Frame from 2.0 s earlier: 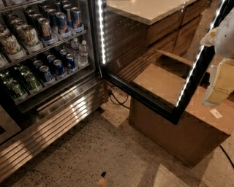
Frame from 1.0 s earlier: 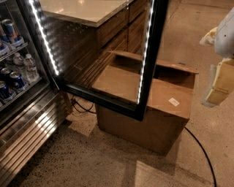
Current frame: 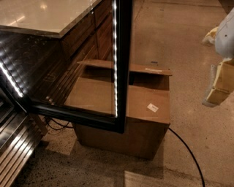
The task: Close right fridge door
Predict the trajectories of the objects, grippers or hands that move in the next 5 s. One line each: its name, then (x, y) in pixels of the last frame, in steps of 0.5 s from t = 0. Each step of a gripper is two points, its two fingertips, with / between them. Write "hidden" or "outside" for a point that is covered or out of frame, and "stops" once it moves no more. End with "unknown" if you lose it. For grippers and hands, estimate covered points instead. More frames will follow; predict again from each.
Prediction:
glass fridge door with steel frame: (66, 60) (84, 61) (87, 65) (89, 66) stops
robot gripper: (203, 43)/(207, 104) (202, 43)/(206, 104) (201, 42)/(205, 104) (198, 45)/(202, 104) (188, 56)/(192, 102) (185, 60)/(188, 104) (184, 63)/(193, 104) (183, 62)/(197, 100) (178, 55)/(192, 93) (172, 50)/(178, 80) (169, 46)/(172, 69)

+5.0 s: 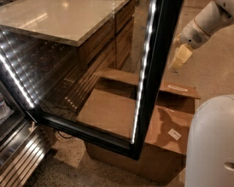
robot gripper: (169, 46)/(172, 69) (168, 49)/(171, 69) (166, 58)/(168, 66) (165, 60)/(167, 65) (164, 61)/(166, 64) (163, 60)/(165, 63) (159, 60)/(161, 63) (154, 60)/(156, 63) (148, 59)/(151, 62) (141, 63)/(144, 66) (142, 68)/(144, 71)

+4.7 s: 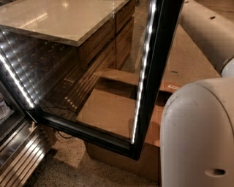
glass fridge door with steel frame: (89, 66) (89, 66) (89, 67) (88, 68) (88, 69) (115, 71) (141, 73) (163, 74) (150, 69) (138, 63) (150, 63)
robot gripper: (138, 64)/(141, 67) (143, 69)/(146, 72) (145, 78)/(147, 81) (144, 88)/(146, 92) (146, 93)/(149, 96) stops

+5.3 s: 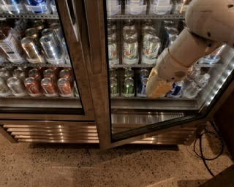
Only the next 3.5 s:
glass fridge door with steel frame: (157, 64) (155, 66) (154, 68) (152, 62) (151, 56) stops

